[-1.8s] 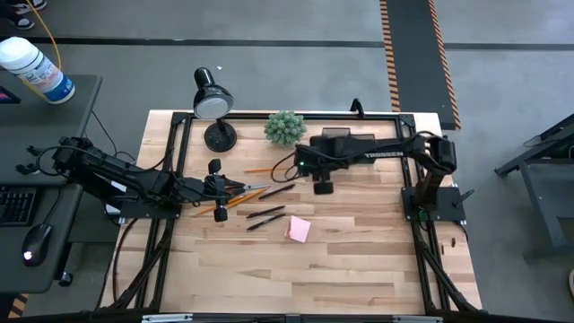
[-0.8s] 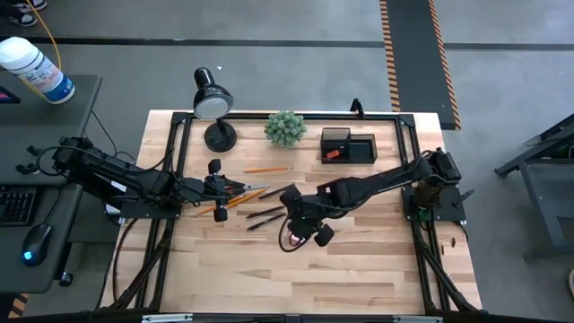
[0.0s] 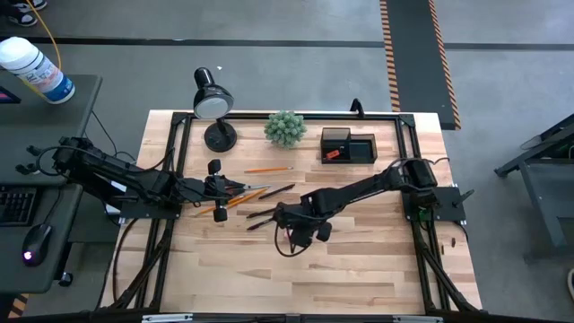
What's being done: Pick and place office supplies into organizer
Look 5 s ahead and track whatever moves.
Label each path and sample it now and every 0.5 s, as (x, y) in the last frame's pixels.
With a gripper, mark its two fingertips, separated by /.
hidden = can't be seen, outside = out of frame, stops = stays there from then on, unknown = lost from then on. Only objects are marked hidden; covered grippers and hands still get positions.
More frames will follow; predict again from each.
pink sticky note pad: (299, 229) hidden hidden hidden hidden hidden hidden hidden (342, 136) (357, 141) (361, 146)
robot's right gripper: (298, 231)/(290, 228) (295, 229)/(288, 225) (295, 229)/(288, 226) (294, 230)/(287, 227) (292, 228)/(291, 227) (295, 213)/(295, 213) (315, 175)/(315, 175) (334, 133)/(334, 132) (344, 124)/(344, 124) (362, 131)/(362, 131) (363, 137)/(363, 137)

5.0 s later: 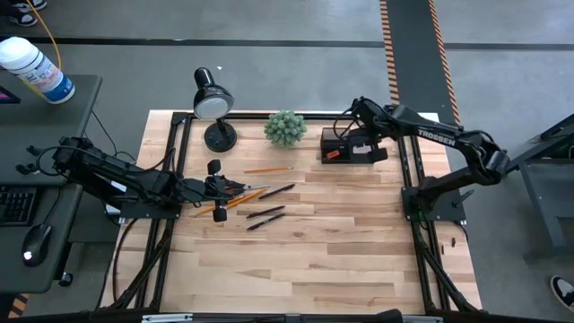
robot's left gripper: (243, 185)/(244, 191) (243, 185)/(244, 191) (243, 185)/(244, 191) (243, 185)/(244, 191) (243, 185)/(244, 191) (243, 185)/(244, 191) (243, 185)/(244, 191) (242, 182)/(243, 187) (241, 177)/(243, 183) (240, 175)/(242, 180) (227, 181)/(228, 186)
robot's right gripper: (363, 137)/(363, 137) (361, 139)/(361, 139) (360, 138)/(360, 138) (362, 142)/(362, 142) (361, 144)/(361, 144) (361, 146)/(361, 143) (361, 145)/(359, 141) (338, 152)/(337, 148) (319, 185)/(318, 181) (310, 217)/(309, 214) (307, 230)/(306, 229)

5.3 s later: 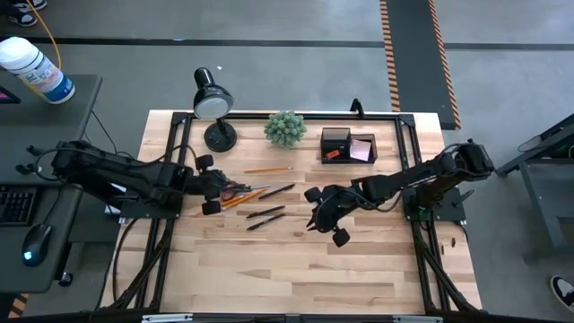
red-handled scissors: (246, 188) (246, 188) (246, 188) (247, 188) (250, 188) (253, 188) (255, 188) (256, 188) (263, 184) (278, 174) (295, 166)
robot's left gripper: (225, 181)/(225, 186) (231, 181)/(233, 187) (230, 178)/(232, 187) (229, 182)/(232, 190) (235, 183)/(237, 191) (242, 183)/(243, 190) (238, 184)/(239, 192) (240, 188)/(240, 190) (245, 180)/(245, 183) (262, 171)/(262, 174) (274, 154)/(274, 157)
robot's right gripper: (307, 230)/(306, 228) (307, 231)/(306, 229) (307, 231)/(306, 229) (307, 232)/(306, 230) (307, 232)/(306, 230) (307, 232)/(306, 230) (307, 232)/(306, 231) (307, 233)/(306, 231) (307, 233)/(306, 231) (321, 244)/(320, 243) (346, 270)/(345, 269)

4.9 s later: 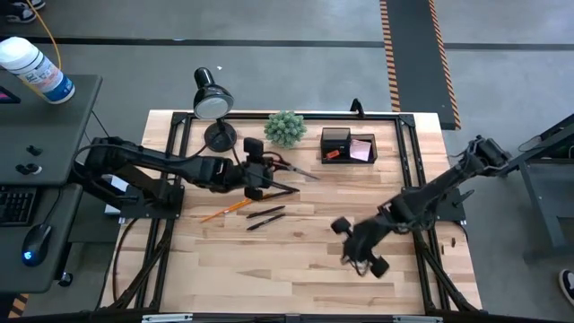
red-handled scissors: (292, 168) (305, 157) (306, 131) (310, 126) (315, 121) (317, 121) (319, 123) (323, 125) stops
robot's left gripper: (272, 158)/(272, 161) (288, 145)/(287, 147) (294, 124)/(292, 126) (306, 115)/(304, 116) (303, 109)/(302, 111) (307, 108)/(305, 110) (311, 112)/(308, 112) (319, 118)/(315, 118) (321, 118)/(312, 119) (323, 106)/(314, 110) (324, 109)/(316, 115)
robot's right gripper: (342, 264)/(341, 263) (341, 248)/(341, 248) (341, 242)/(341, 242) (341, 243)/(341, 243) (341, 243)/(341, 243) (339, 245)/(339, 245) (340, 246)/(339, 246) (340, 247)/(340, 247) (340, 247)/(340, 247) (340, 247)/(340, 247) (345, 246)/(345, 246)

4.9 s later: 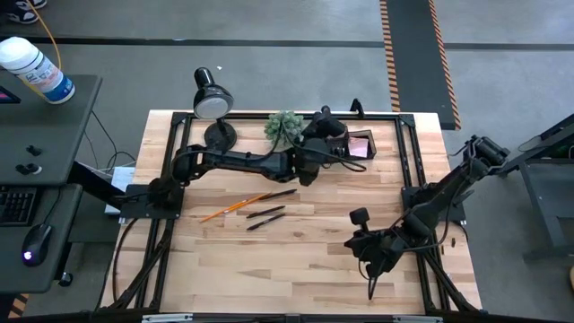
robot's left gripper: (326, 107)/(318, 112) (298, 124)/(292, 131) (285, 139)/(280, 149) (276, 142)/(274, 153) (259, 158)/(260, 169) (249, 166)/(251, 176) (249, 163)/(251, 173) (243, 164)/(245, 174) stops

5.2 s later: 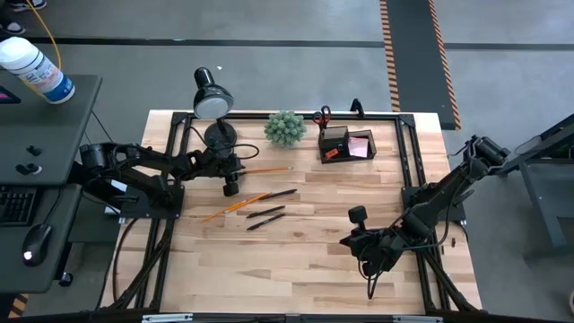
robot's right gripper: (340, 242)/(340, 242) (340, 243)/(340, 242) (340, 243)/(340, 243) (339, 244)/(339, 244) (339, 244)/(339, 244) (339, 245)/(339, 245) (336, 245)/(336, 245) (331, 228)/(331, 228) stops

